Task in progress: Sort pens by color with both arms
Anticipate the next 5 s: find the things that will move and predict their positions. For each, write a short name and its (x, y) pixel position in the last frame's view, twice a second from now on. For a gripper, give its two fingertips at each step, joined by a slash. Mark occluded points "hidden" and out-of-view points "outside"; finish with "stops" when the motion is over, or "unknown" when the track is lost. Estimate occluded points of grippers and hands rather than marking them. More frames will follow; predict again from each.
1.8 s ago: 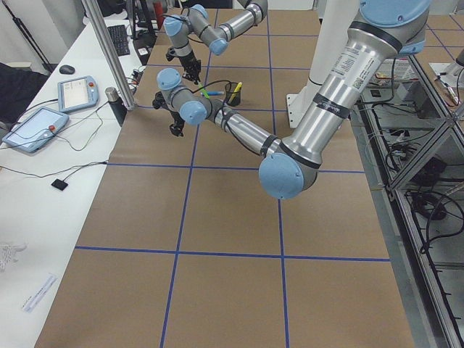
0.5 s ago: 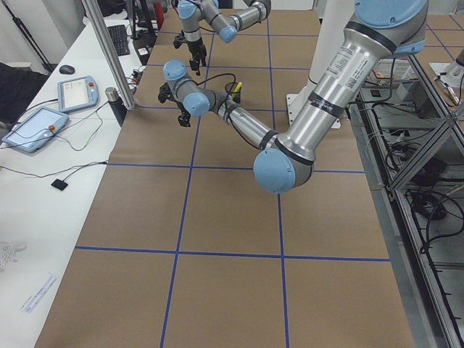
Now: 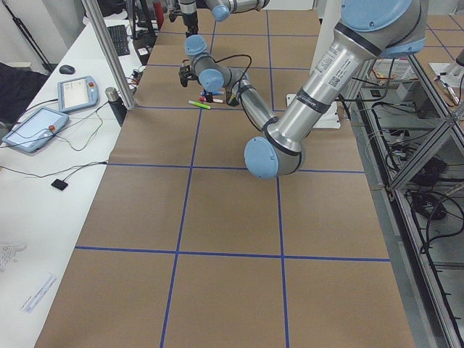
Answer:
robot's left gripper: (212, 101)/(211, 87) (225, 89)/(221, 78) (223, 86)/(219, 78) (220, 87)/(219, 79) (233, 85)/(231, 77) (235, 88)/(233, 80) (238, 88)/(235, 81) (243, 89)/(240, 81) (244, 89)/(242, 82) stops

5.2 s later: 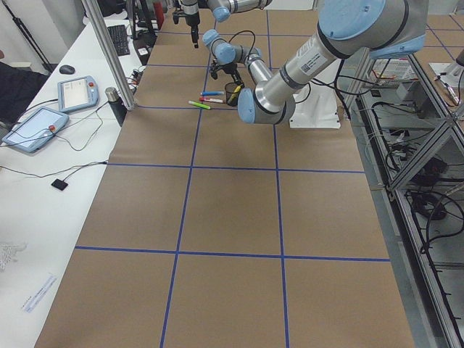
yellow marker: (235, 92) (226, 85) (218, 78) (209, 71) (196, 85) (184, 98) (193, 105) (201, 112) stops
robot's left gripper: (243, 88)/(243, 86) (242, 84)/(242, 82) (236, 73)/(235, 71) (221, 67)/(221, 64) (206, 79)/(206, 76) (196, 99)/(196, 97) (204, 105)/(205, 103) (208, 107)/(210, 101) (195, 106)/(199, 93) (164, 117)/(169, 100) (148, 154)/(158, 135)
robot's right gripper: (197, 48)/(198, 40) (197, 49)/(197, 41) (197, 49)/(197, 41) (198, 49)/(198, 41) (198, 49)/(198, 41) (197, 49)/(198, 41) (197, 47)/(197, 39) (197, 46)/(198, 38) (194, 43)/(194, 35) (189, 33)/(188, 25) (189, 26)/(188, 19)

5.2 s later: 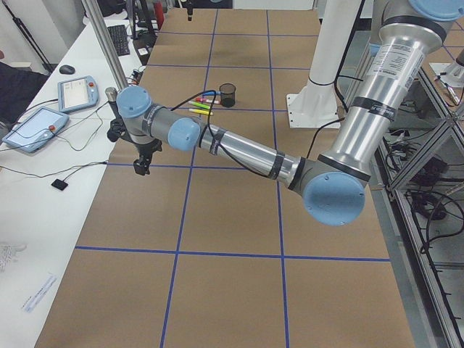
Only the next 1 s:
robot's left gripper: (147, 172)/(159, 151) (149, 210)/(163, 185) (169, 232)/(182, 204)
robot's right gripper: (190, 21)/(189, 15) (201, 8)/(200, 2) (214, 4)/outside

